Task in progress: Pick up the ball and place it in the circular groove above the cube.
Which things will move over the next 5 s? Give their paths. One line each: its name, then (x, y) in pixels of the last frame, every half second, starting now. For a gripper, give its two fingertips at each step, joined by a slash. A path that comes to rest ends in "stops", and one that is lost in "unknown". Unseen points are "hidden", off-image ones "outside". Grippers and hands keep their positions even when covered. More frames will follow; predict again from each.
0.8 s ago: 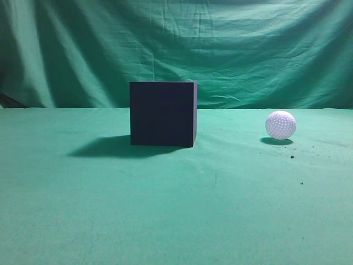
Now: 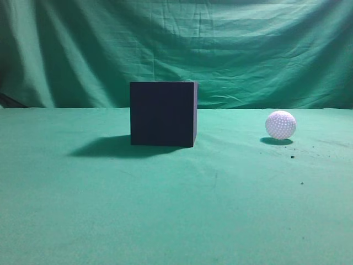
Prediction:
white dimpled ball: (281, 125) (281, 125) (281, 125) (281, 125) (282, 125) (282, 125) (287, 124) (213, 50) (174, 56) (166, 78) (166, 82)
robot's right gripper: outside outside outside outside (288, 90)/(308, 88) (259, 128)/(286, 123) (270, 128)/(285, 124) (216, 43)/(232, 43) (152, 59)/(169, 59) (145, 76)/(173, 75) (176, 11)/(181, 11)

